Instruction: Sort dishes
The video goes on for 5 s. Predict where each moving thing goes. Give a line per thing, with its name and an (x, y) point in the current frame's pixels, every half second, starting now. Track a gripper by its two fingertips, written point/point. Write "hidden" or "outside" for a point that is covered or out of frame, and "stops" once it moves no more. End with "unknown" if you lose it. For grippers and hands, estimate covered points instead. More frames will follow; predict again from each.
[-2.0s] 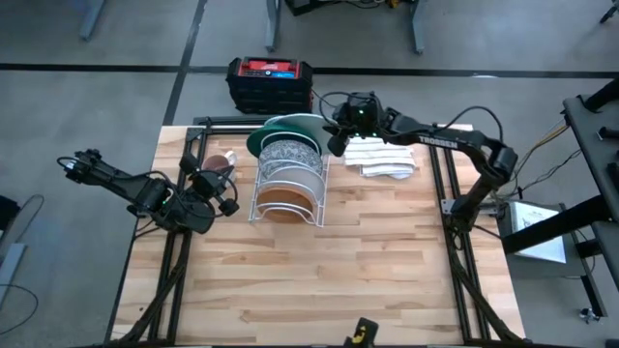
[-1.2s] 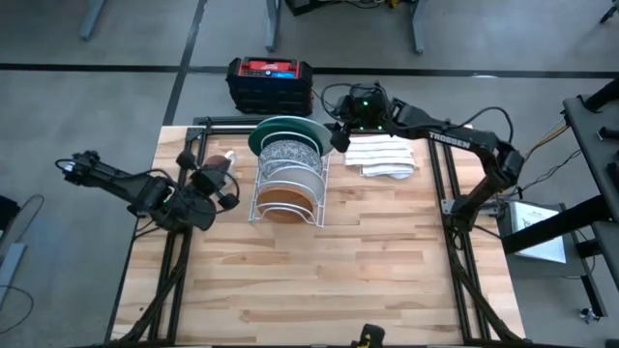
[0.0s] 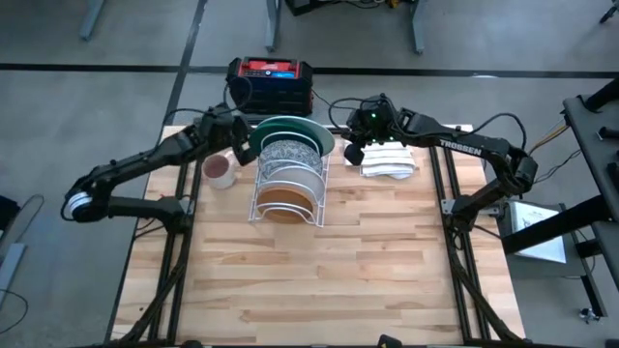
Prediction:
robot's right gripper: (342, 137)/(342, 136) (342, 138)/(342, 138) (342, 144)/(342, 144) (340, 133)/(340, 133) (339, 130)/(339, 130) (331, 130)/(331, 130) (327, 127)/(327, 127) (324, 126)/(325, 126) (324, 127)/(324, 127) (333, 134)/(333, 134) (346, 136)/(346, 136)

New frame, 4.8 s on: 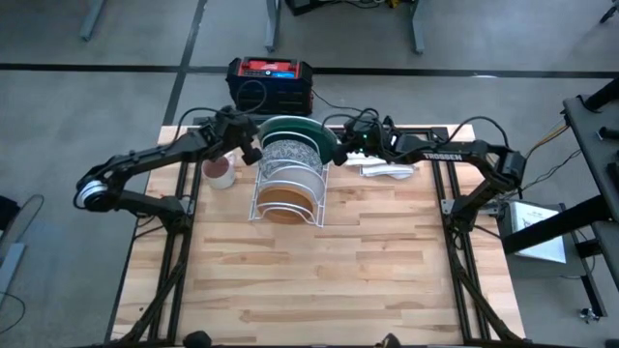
robot's left gripper: (252, 129)/(252, 129) (246, 140)/(246, 140) (246, 140)/(246, 140) (246, 140)/(246, 140) (245, 141)/(245, 141) (253, 137)/(253, 137) (255, 136)/(255, 136) (258, 138)/(258, 138) (245, 155)/(245, 155) (251, 171)/(251, 171) (250, 173)/(250, 173)
robot's right gripper: (336, 135)/(337, 135) (342, 152)/(342, 152) (336, 146)/(336, 146) (334, 143)/(334, 143) (335, 141)/(335, 141) (342, 140)/(342, 140) (342, 141)/(342, 141) (346, 140)/(346, 140) (349, 153)/(349, 152) (339, 176)/(339, 176) (326, 173)/(326, 173)

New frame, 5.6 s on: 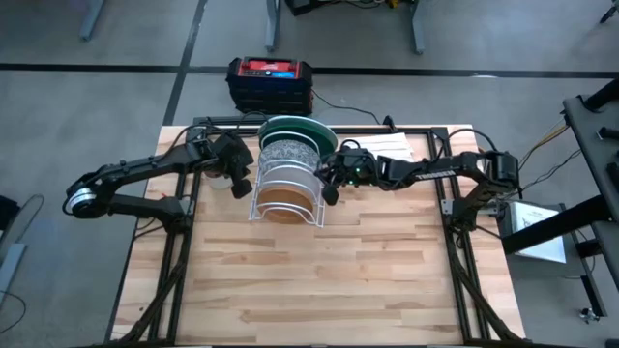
brown wooden plate: (285, 205) (285, 205) (285, 205) (285, 205) (285, 205) (285, 205) (287, 203) (290, 201) (291, 201) (293, 200) (297, 199)
robot's left gripper: (249, 173)/(249, 173) (244, 177)/(244, 177) (250, 202)/(250, 202) (252, 205)/(252, 205) (255, 205)/(255, 205) (257, 208)/(257, 208) (256, 207)/(256, 207) (255, 205)/(255, 205) (253, 185)/(253, 185) (262, 197)/(262, 197) (268, 198)/(268, 198)
robot's right gripper: (315, 174)/(315, 174) (328, 179)/(328, 179) (326, 213)/(326, 213) (317, 217)/(317, 216) (311, 218)/(311, 212) (309, 215)/(309, 214) (316, 210)/(316, 210) (322, 204)/(322, 204) (328, 204)/(328, 200) (333, 204)/(334, 200) (333, 205)/(334, 200)

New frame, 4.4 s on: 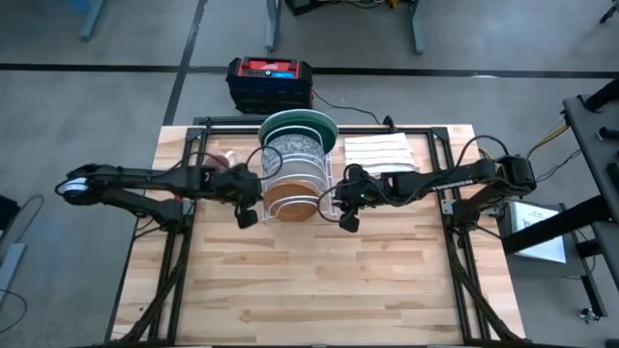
robot's left gripper: (262, 199)/(262, 199) (268, 197)/(268, 197) (256, 199)/(256, 199) (270, 207)/(270, 207) (255, 166)/(255, 166) (252, 166)/(252, 166) (251, 168)/(251, 168) (251, 168)/(251, 168) (273, 198)/(273, 198) (260, 209)/(260, 209) (256, 232)/(256, 232)
robot's right gripper: (333, 204)/(333, 200) (333, 205)/(334, 200) (336, 196)/(337, 193) (338, 194)/(338, 192) (353, 142)/(353, 142) (345, 124)/(345, 124) (334, 128)/(334, 128) (336, 128)/(336, 128) (345, 148)/(345, 148) (346, 182)/(346, 182) (345, 212)/(345, 212)

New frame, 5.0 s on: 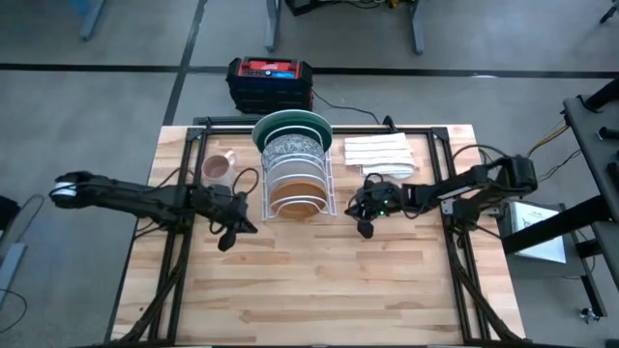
robot's left gripper: (256, 232)/(256, 232) (261, 230)/(261, 230) (265, 228)/(265, 228) (264, 226)/(264, 226) (263, 219)/(263, 219) (262, 224)/(262, 224) (261, 227)/(261, 227) (251, 212)/(251, 212) (243, 210)/(243, 210) (243, 209)/(243, 209) (219, 158)/(219, 158)
robot's right gripper: (345, 212)/(345, 212) (341, 215)/(341, 215) (337, 220)/(337, 220) (335, 220)/(335, 220) (335, 220)/(335, 220) (338, 220)/(338, 220) (344, 217)/(344, 217) (353, 203)/(353, 203) (371, 205)/(371, 205) (377, 209)/(377, 209) (377, 208)/(377, 208)

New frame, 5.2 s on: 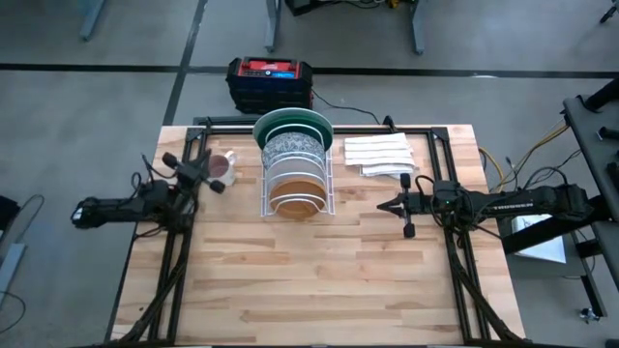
robot's left gripper: (211, 150)/(211, 150) (197, 135)/(197, 135) (196, 125)/(196, 125) stops
robot's right gripper: (377, 207)/(377, 207) (377, 205)/(377, 205) (377, 206)/(377, 206) (377, 206)/(377, 206) (377, 206)/(377, 206) (377, 206)/(377, 206) (377, 206)/(377, 206) (386, 215)/(386, 215) (396, 222)/(396, 222) stops

